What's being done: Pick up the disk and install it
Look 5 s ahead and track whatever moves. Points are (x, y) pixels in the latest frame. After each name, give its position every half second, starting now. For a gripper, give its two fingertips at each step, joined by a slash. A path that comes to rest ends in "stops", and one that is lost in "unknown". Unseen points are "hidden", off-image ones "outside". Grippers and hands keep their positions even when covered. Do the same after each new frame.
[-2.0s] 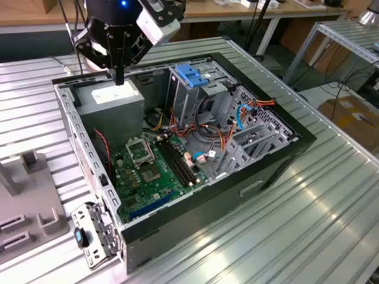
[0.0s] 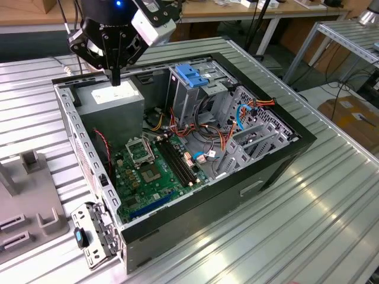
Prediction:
gripper: (116, 85)/(116, 85) (115, 85)/(115, 85) (114, 86)/(114, 86) (114, 86)/(113, 86) (114, 86)/(113, 86) (112, 86)/(112, 86) (108, 87)/(108, 87) (105, 88)/(105, 88) (100, 89)/(100, 89) (97, 89)/(97, 90) (94, 90)/(93, 90)

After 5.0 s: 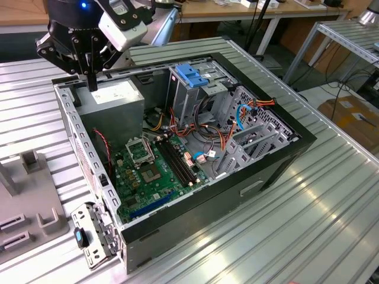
gripper: (94, 90)/(93, 90) (88, 92)/(88, 92) (84, 93)/(84, 93) (81, 93)/(80, 94) (78, 94)/(78, 94) (76, 95)/(76, 95) (74, 95)/(73, 95) (70, 96)/(70, 96) (69, 96)/(68, 97) (67, 97)/(67, 97) (65, 97)/(64, 98)

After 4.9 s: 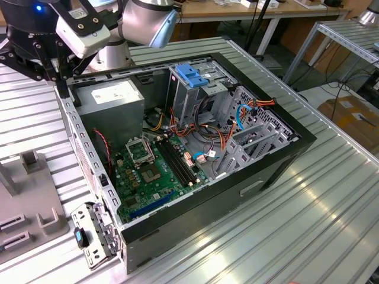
gripper: (65, 97)/(65, 97) (64, 98)/(63, 98) (61, 98)/(61, 98) (58, 99)/(58, 99) (55, 100)/(54, 100) (52, 100)/(52, 101) (52, 100)/(52, 101) (49, 101)/(49, 101) (44, 102)/(44, 102) (38, 104)/(37, 104) (33, 105)/(32, 105)

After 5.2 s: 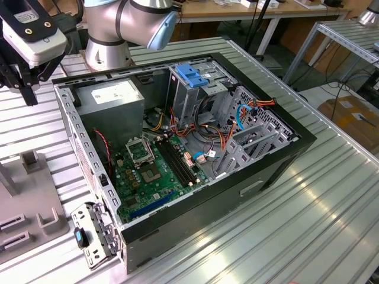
gripper: (33, 105)/(32, 105) (32, 105)/(32, 105) (29, 106)/(28, 106) (25, 107)/(25, 107) (21, 108)/(21, 108) (16, 109)/(15, 109) (10, 111)/(9, 111) (4, 112)/(3, 112) outside outside outside

